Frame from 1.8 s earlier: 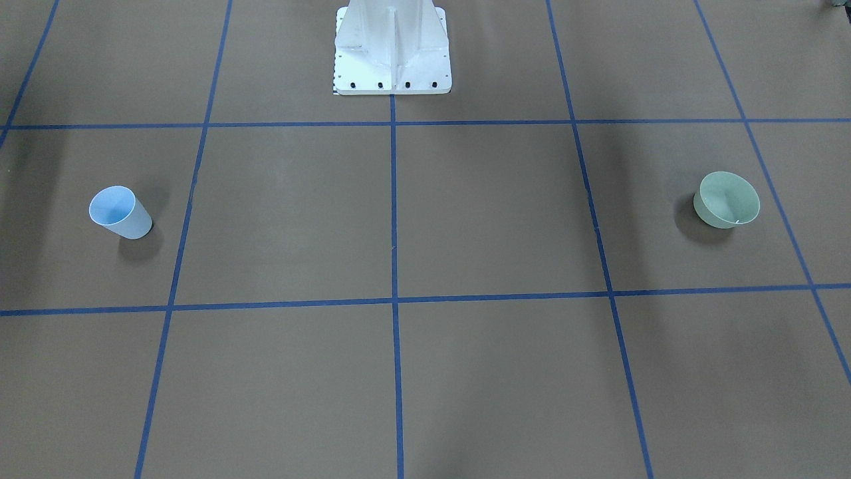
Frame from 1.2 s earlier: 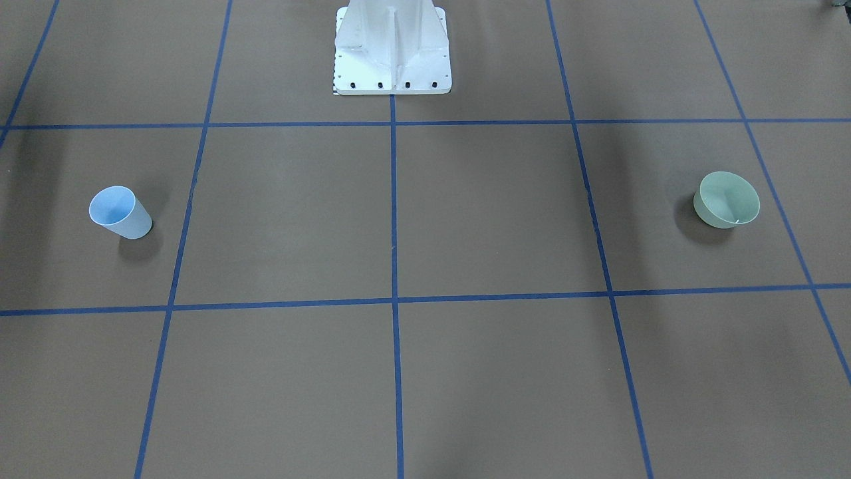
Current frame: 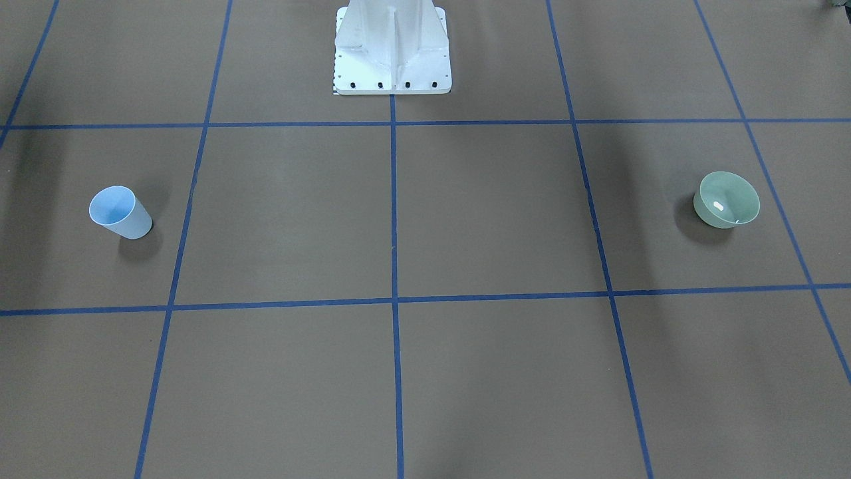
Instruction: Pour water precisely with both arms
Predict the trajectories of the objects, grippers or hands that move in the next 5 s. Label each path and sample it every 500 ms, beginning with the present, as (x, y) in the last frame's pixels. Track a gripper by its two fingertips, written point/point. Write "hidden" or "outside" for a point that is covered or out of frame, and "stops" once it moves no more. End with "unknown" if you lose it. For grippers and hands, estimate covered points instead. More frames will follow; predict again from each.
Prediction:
pale green bowl: (726, 200) (726, 200) (726, 200) (726, 200) (726, 200) (725, 200) (722, 200) (709, 206) (677, 220) (646, 234) (599, 245)
robot's left gripper: outside outside outside/(814, 217) (804, 194)/(763, 188) (788, 193)/(749, 186) (774, 201)/(749, 197) (766, 210)/(747, 206) (740, 201)/(740, 200) (712, 207)/(711, 207) (675, 236)/(675, 235) (637, 244)/(637, 244)

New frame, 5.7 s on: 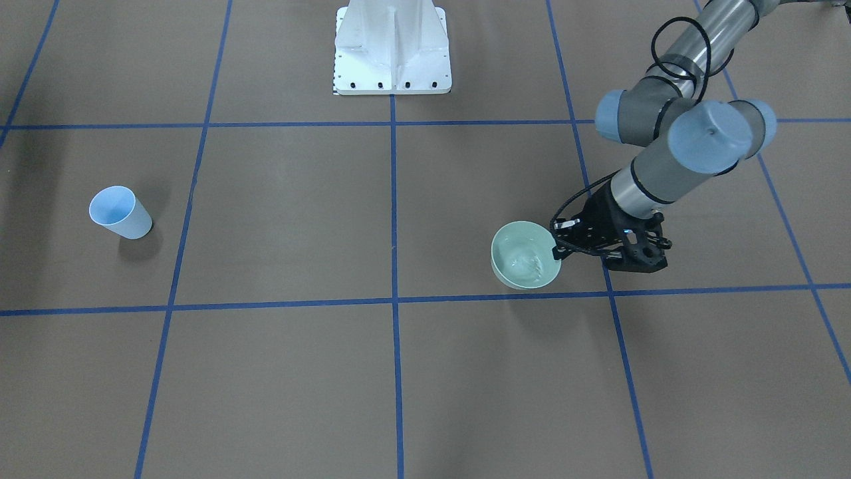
pale green bowl: (525, 255) (477, 244) (429, 234) (380, 223) stops
robot's left gripper: (555, 253)/(554, 253) (455, 229)/(454, 229) (406, 211)/(405, 211) (411, 217)/(411, 217) (417, 218)/(416, 218) (426, 217)/(405, 216) (473, 207)/(425, 201) (600, 206)/(550, 195) (742, 219)/(687, 204) (847, 207)/(786, 197) outside/(795, 195)
robot's right gripper: outside outside outside outside outside outside outside outside (41, 171)/outside (116, 172)/(70, 159) (135, 176)/(90, 153)

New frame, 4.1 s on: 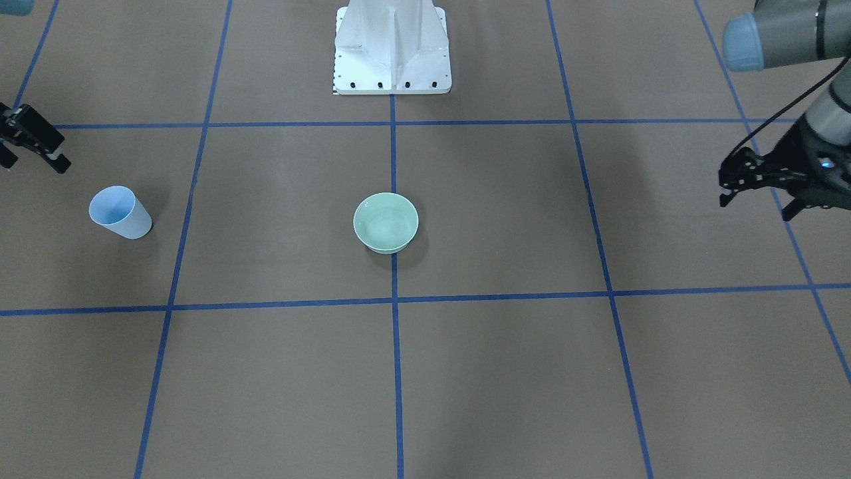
light blue cup: (121, 213) (121, 213) (121, 213) (121, 213) (121, 213) (121, 213) (121, 213) (120, 213) (118, 214) (113, 214) (104, 215)
robot's left gripper: (779, 217)/(722, 203) outside/(793, 196) outside/(795, 195) (840, 200)/(783, 188) stops
robot's right gripper: (65, 170)/(16, 165) (125, 173)/(78, 156) (139, 177)/(95, 153) (155, 199)/(113, 173) (165, 208)/(127, 180) (162, 206)/(127, 177) (145, 216)/(113, 186) (135, 229)/(105, 197) (136, 239)/(108, 206) (126, 241)/(99, 208) (112, 241)/(90, 213)

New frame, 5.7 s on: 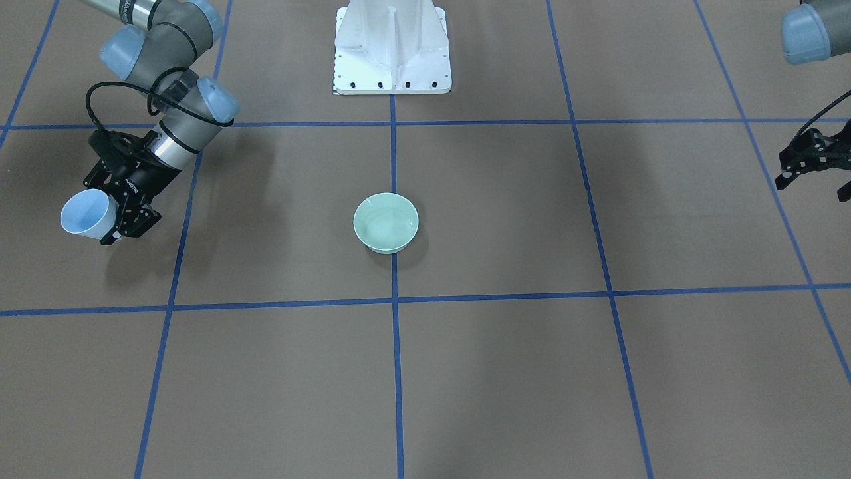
light blue cup: (92, 216) (82, 211) (110, 211) (143, 212) (201, 191) (260, 170) (304, 158) (333, 156) (350, 160) (359, 171) (365, 177)
robot's left gripper: (837, 198)/(780, 186) (836, 199)/(779, 187) (835, 199)/(779, 187) (835, 199)/(778, 187) (834, 199)/(778, 187) (830, 198)/(774, 185) (828, 197)/(773, 185) (822, 194)/(769, 182) stops
robot's right gripper: (102, 243)/(80, 216) (96, 240)/(70, 213) (125, 239)/(93, 216) (168, 239)/(127, 223) (230, 221)/(186, 217) (294, 188)/(254, 197) (333, 159)/(302, 176) (353, 155)/(325, 174) (359, 167)/(331, 184) (358, 172)/(330, 190) (371, 174)/(343, 190)

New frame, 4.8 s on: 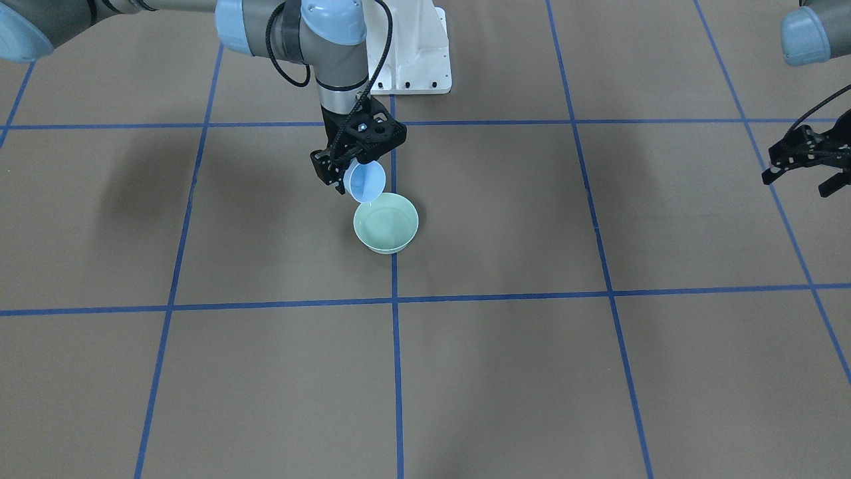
light blue cup: (364, 178) (367, 175) (375, 175) (379, 171) (382, 165) (385, 160) (381, 174) (376, 195) (337, 212) (292, 229) (214, 240)
robot's right gripper: (370, 175)/(341, 192) (372, 168)/(343, 184) (380, 169)/(351, 184) (381, 166)/(351, 179) (386, 161)/(355, 173) (392, 156)/(361, 166) (384, 155)/(352, 165) (383, 183)/(350, 196) (377, 193)/(339, 202) (326, 234)/(282, 227) (215, 287)/(177, 264)

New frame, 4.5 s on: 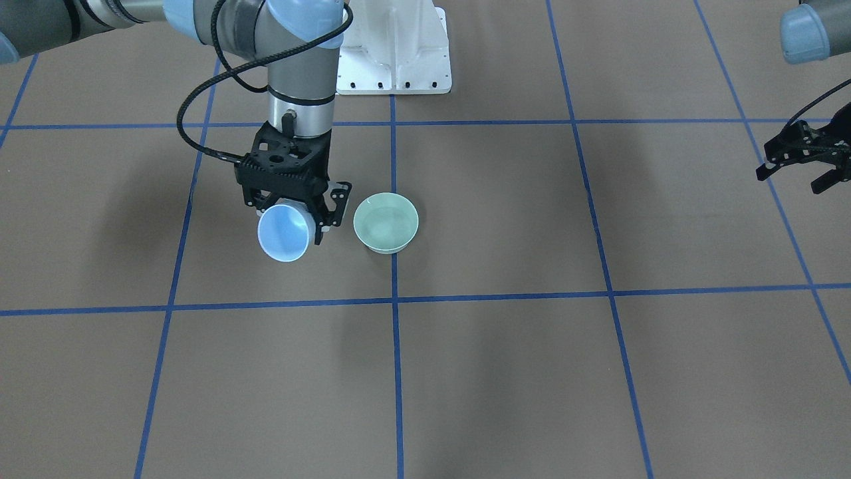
light blue cup: (287, 230) (207, 241) (126, 251) (66, 259) (69, 257) (72, 256) (75, 253) stops
robot's right gripper: (316, 241)/(273, 231) (205, 290)/(167, 266) (113, 298)/(85, 268) (74, 287)/(53, 257) (71, 281)/(50, 252) (81, 282)/(57, 247) (83, 285)/(56, 247) (86, 268)/(61, 231) (112, 239)/(86, 202) (127, 222)/(98, 185) (92, 217)/(50, 174)

